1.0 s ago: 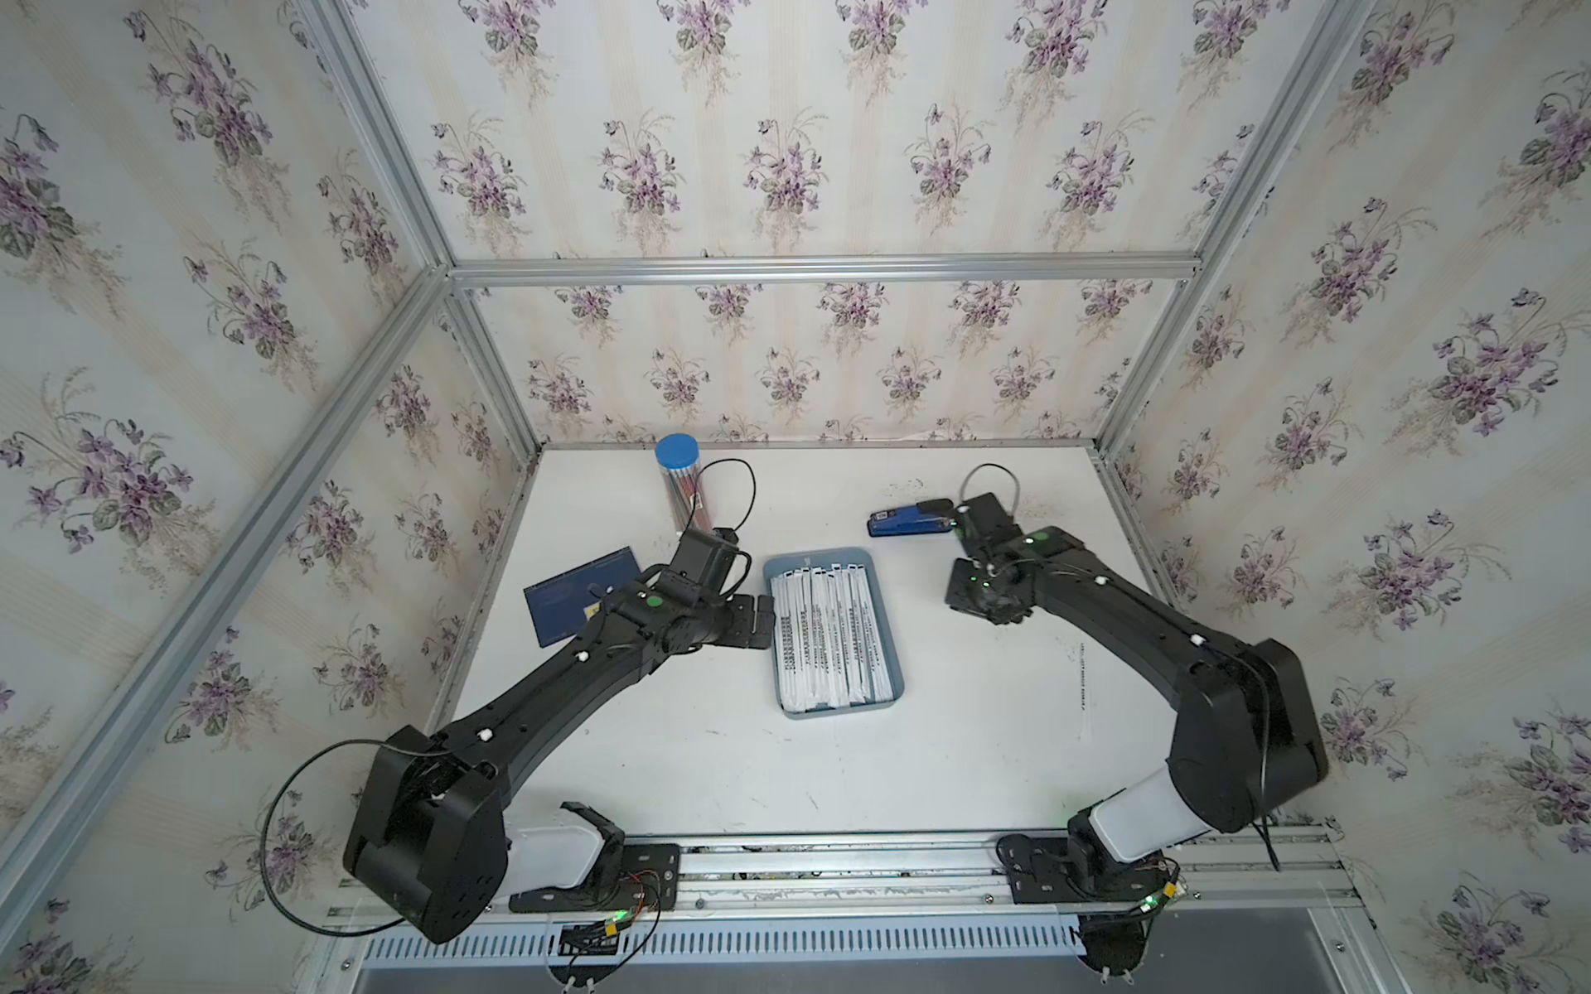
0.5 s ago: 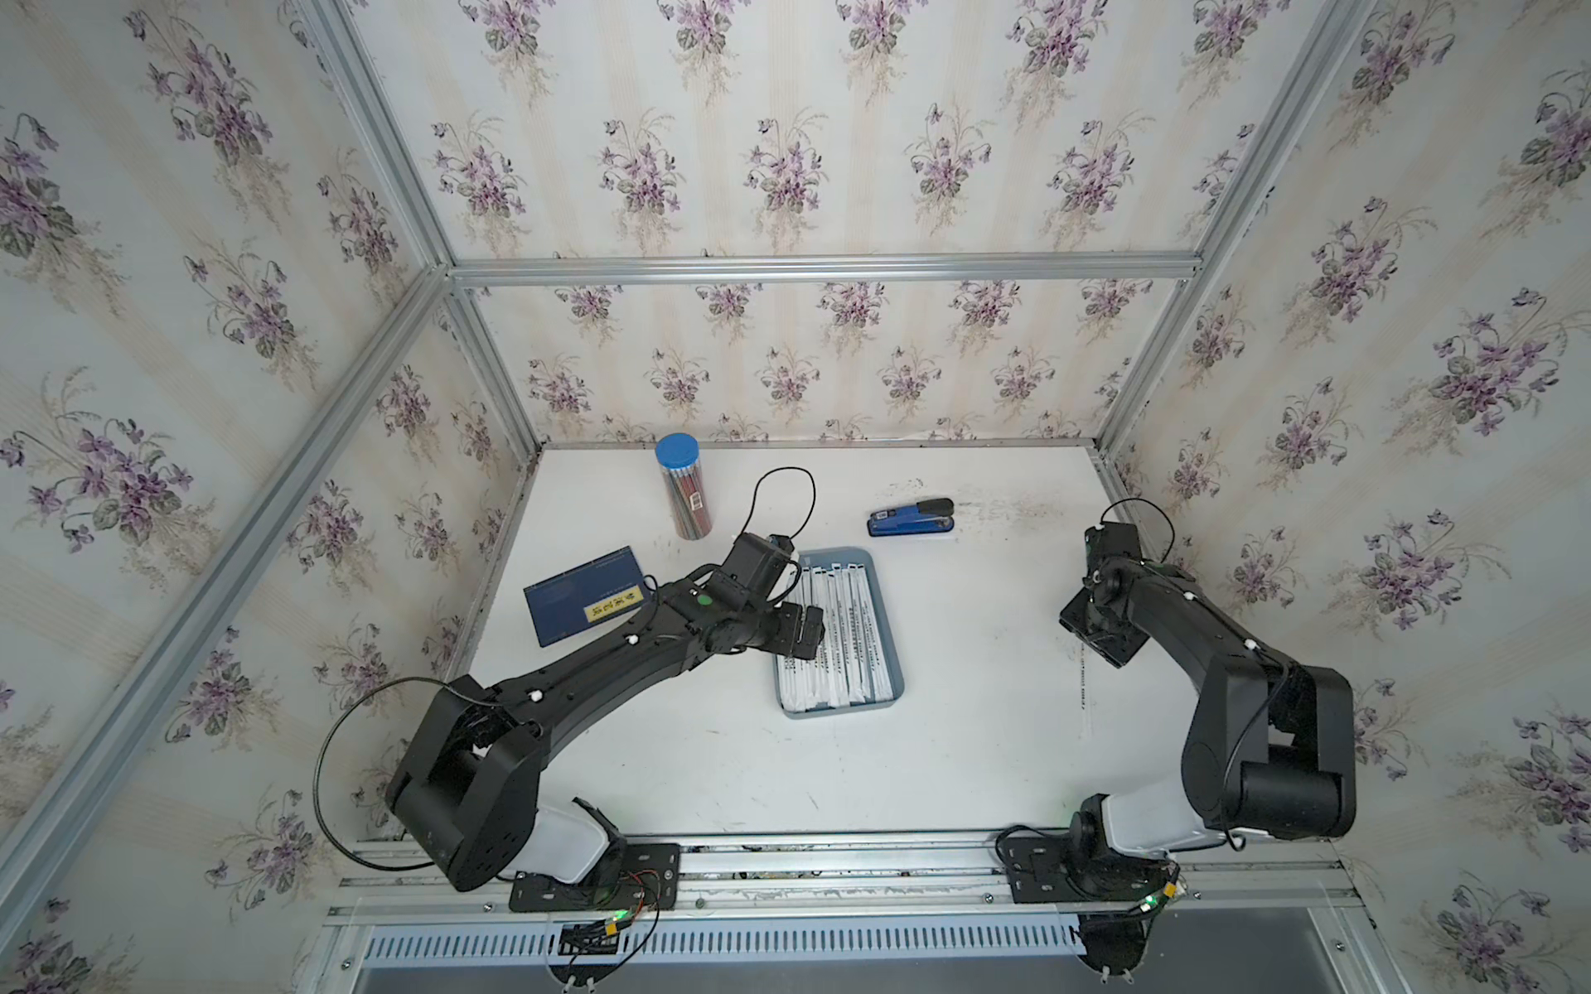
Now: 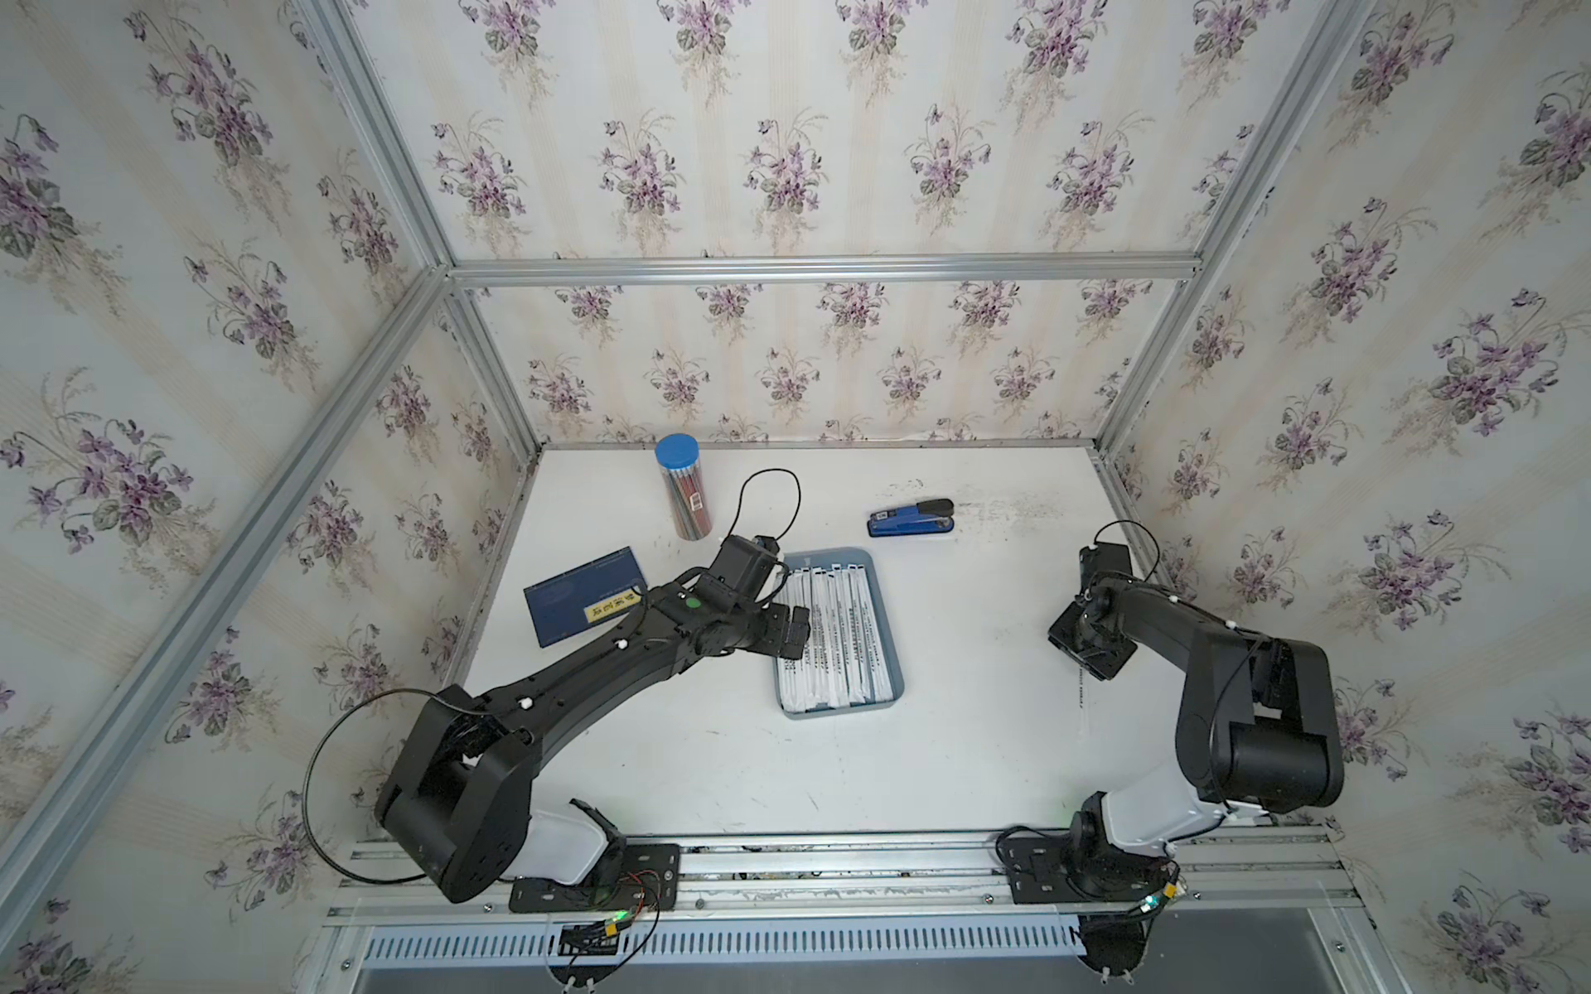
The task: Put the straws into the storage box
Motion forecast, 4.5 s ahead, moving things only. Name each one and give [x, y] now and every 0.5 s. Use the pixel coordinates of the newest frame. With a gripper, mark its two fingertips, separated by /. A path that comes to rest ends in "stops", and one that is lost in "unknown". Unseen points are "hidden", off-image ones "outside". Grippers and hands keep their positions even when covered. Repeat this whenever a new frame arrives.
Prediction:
white paper-wrapped straw: [1081, 668] [1035, 666] [967, 671] [919, 634] [865, 638] [843, 641] stops
robot's left gripper: [750, 622]/[808, 633] [739, 618]/[798, 626] [713, 614]/[774, 620] [703, 617]/[764, 621] [698, 615]/[761, 617] [695, 615]/[758, 617] [653, 611]/[718, 607] [553, 600]/[619, 587] [576, 588]/[638, 582] [589, 583]/[650, 579]
robot's right gripper: [1064, 648]/[1088, 666] [1036, 650]/[1045, 655] [972, 632]/[976, 633] [929, 589]/[933, 589] [829, 601]/[833, 601] [830, 616]/[835, 617] [842, 577]/[859, 577] [1044, 550]/[1083, 562] [1032, 571]/[1087, 585] [1026, 566]/[1086, 579]

